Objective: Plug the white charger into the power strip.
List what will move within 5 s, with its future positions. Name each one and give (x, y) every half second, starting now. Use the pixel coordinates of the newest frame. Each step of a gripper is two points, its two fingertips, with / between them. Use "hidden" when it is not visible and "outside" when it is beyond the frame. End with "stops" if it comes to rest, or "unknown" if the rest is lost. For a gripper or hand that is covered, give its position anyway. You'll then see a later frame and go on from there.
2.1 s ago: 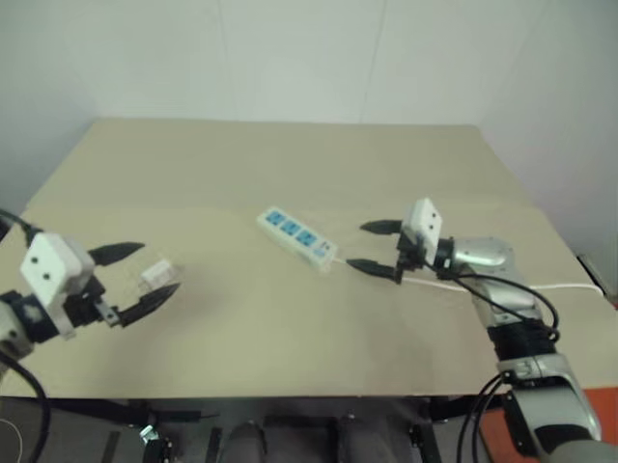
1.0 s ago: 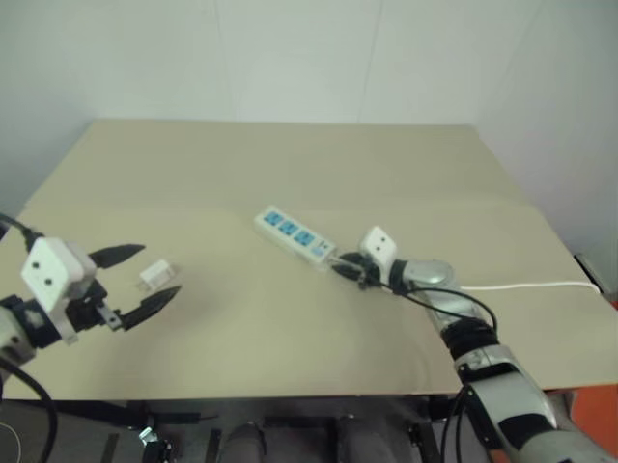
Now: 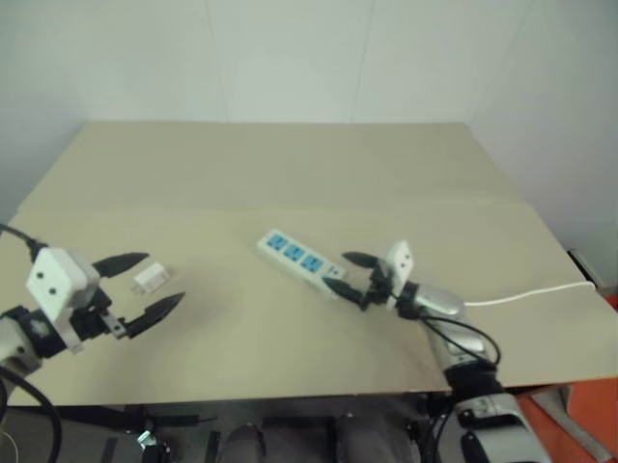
white power strip with blue sockets: (301, 262) (300, 264) (299, 266) (295, 265) (286, 266) (269, 276) (252, 289) (253, 286) (250, 290) stops
white charger: (151, 279) (151, 279) (150, 279) (148, 281) (138, 286) (130, 291) (131, 289) (132, 289) (128, 291) stops
left gripper: (150, 255)/(185, 292) (151, 255)/(187, 293) (153, 255)/(189, 293) (154, 255)/(190, 292) (155, 256)/(191, 294) (143, 250)/(178, 290) (123, 234)/(152, 277) (126, 236)/(142, 277) (135, 247)/(150, 278) (124, 272)/(145, 290) (124, 278)/(147, 295)
right gripper: (341, 255)/(322, 278) (328, 257)/(309, 282) (323, 260)/(305, 287) (330, 265)/(312, 291) (315, 263)/(297, 288) (301, 267)/(285, 296) (286, 273)/(276, 307) (285, 268)/(277, 303) (282, 271)/(274, 306) stops

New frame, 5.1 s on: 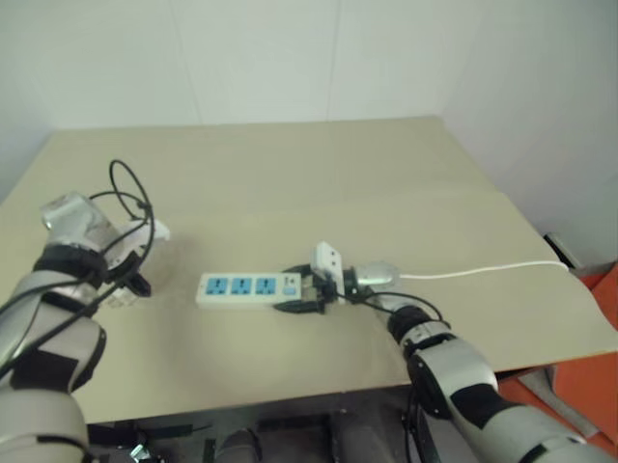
white power strip with blue sockets: (248, 290) (246, 294) (243, 296) (241, 298) (241, 300) stops
white charger: (127, 291) (155, 217) (212, 208) (250, 253) (255, 269) (256, 276) (257, 289) stops
left gripper: (124, 280)/(148, 296) (161, 202)/(178, 217) (224, 192)/(233, 208) (261, 238)/(266, 256) (267, 256)/(270, 274) (268, 264)/(272, 281) (269, 277)/(273, 293) (270, 275)/(274, 291) (274, 273)/(278, 289) (273, 276)/(277, 292) (272, 278)/(276, 295)

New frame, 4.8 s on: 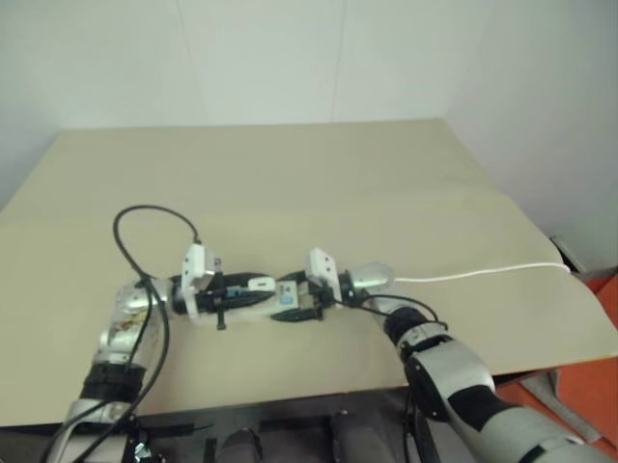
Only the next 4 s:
left gripper: (272, 277)/(276, 293) (272, 279)/(276, 296) (272, 280)/(276, 298) (272, 281)/(277, 299) (273, 281)/(278, 303) (261, 272)/(265, 304) (231, 226)/(243, 259) (181, 242)/(194, 280) (130, 273)/(153, 314)
right gripper: (277, 279)/(269, 316) (278, 279)/(270, 316) (279, 280)/(272, 316) (281, 280)/(274, 317) (284, 281)/(276, 318) (285, 282)/(277, 319) (284, 281)/(278, 322) (323, 256)/(323, 293) (376, 246)/(373, 285)

